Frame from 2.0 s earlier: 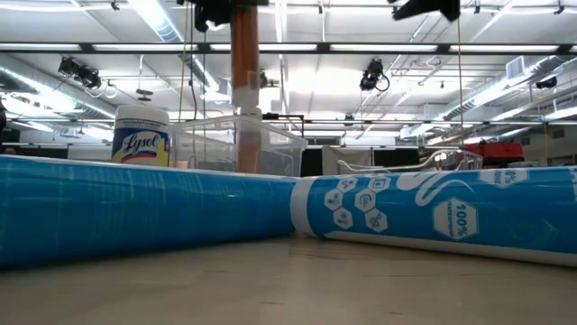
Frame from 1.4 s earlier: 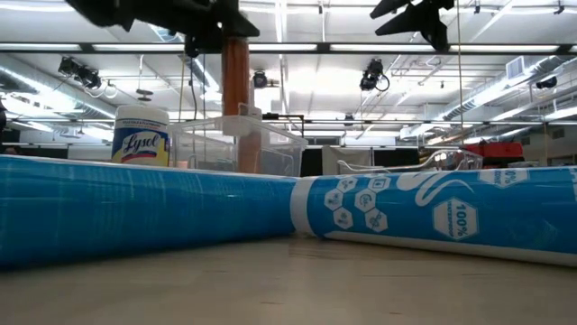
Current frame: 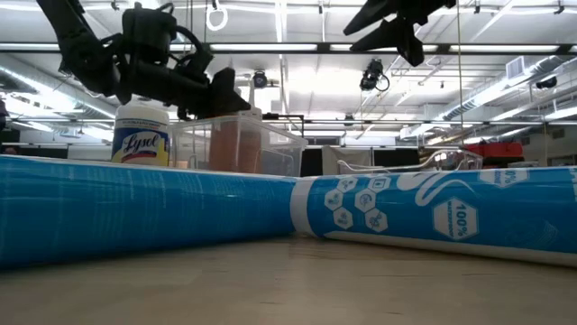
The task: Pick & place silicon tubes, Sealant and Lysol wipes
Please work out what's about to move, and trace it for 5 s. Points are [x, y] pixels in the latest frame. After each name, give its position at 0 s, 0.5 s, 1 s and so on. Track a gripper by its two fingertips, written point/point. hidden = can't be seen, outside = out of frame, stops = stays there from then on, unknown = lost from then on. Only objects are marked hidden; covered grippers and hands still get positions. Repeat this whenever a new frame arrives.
robot's left gripper: [236, 108]/[248, 104] [239, 116]/[251, 113] [238, 117]/[252, 112] [235, 110]/[253, 104] [228, 77]/[246, 71] [206, 19]/[225, 9] outside outside outside stops
robot's right gripper: [346, 35]/[351, 50] [346, 35]/[351, 50] [346, 35]/[352, 50] [346, 35]/[352, 50] [346, 35]/[351, 50] [352, 51]/[360, 63] [382, 115]/[395, 125] [406, 173]/[427, 174] [417, 191]/[439, 190] [422, 211]/[443, 214] [426, 198]/[441, 204]

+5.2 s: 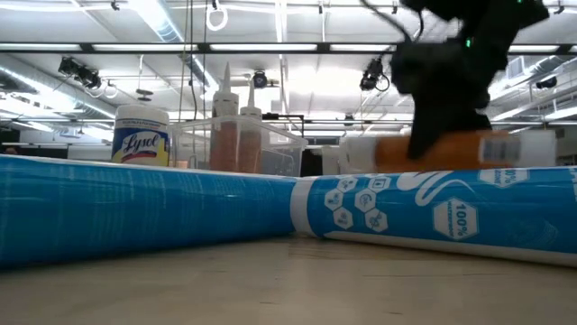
orange sealant tube with white nozzle: [440, 152] [397, 60] [371, 5] hidden hidden hidden hidden hidden hidden [337, 1] [307, 7]
robot's right gripper: [409, 159]/[422, 170] [359, 36]/[369, 56] outside outside outside outside outside outside outside outside outside

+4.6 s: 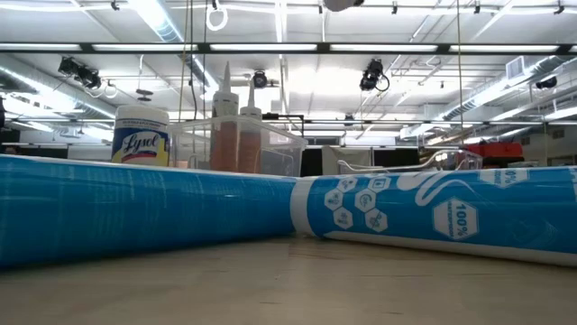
orange sealant tube with white nozzle: [337, 1] [299, 9] [282, 42] [265, 75] [256, 101] [253, 124] [252, 136] [252, 138] [251, 140] [246, 140] [245, 140]
robot's left gripper: outside outside [257, 4]/outside [260, 31]/[279, 28] [248, 66]/[267, 62] [247, 91]/[268, 90] [244, 104]/[265, 103] [240, 105]/[268, 104] [243, 87]/[274, 87] [239, 69]/[270, 70] [233, 18]/[262, 16]

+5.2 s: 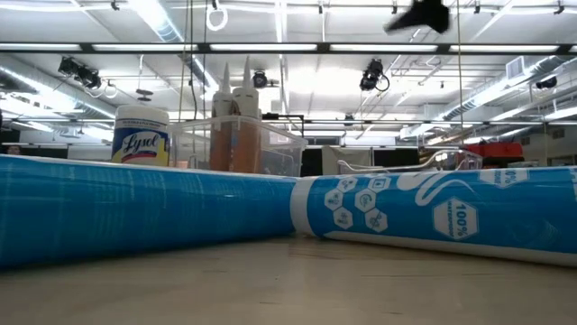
blue silicone tube: hidden hidden hidden hidden hidden [487, 168] [474, 141] [435, 66] [393, 2] hidden hidden
robot's right gripper: outside/[385, 30] [464, 82]/[485, 93] [505, 168]/[527, 176] [519, 208]/[542, 215] [530, 216]/[543, 221] [524, 194]/[535, 204] [503, 141]/[509, 159] [455, 65]/[460, 91] outside/[407, 26] outside outside

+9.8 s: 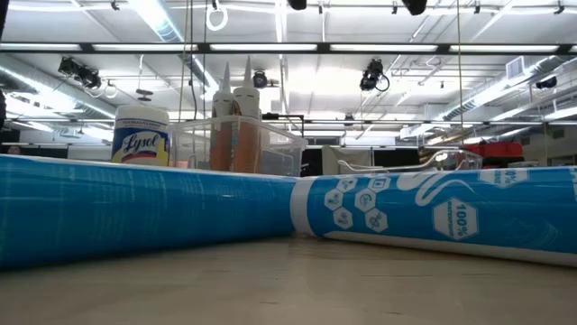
blue silicone tube: hidden [362, 1] [361, 2] [361, 2] [361, 3] [347, 2] [334, 2] [343, 3] [382, 14] [387, 51] [385, 105]
robot's right gripper: outside outside outside outside outside outside outside outside outside [370, 8]/[378, 18] [368, 69]/[380, 76]

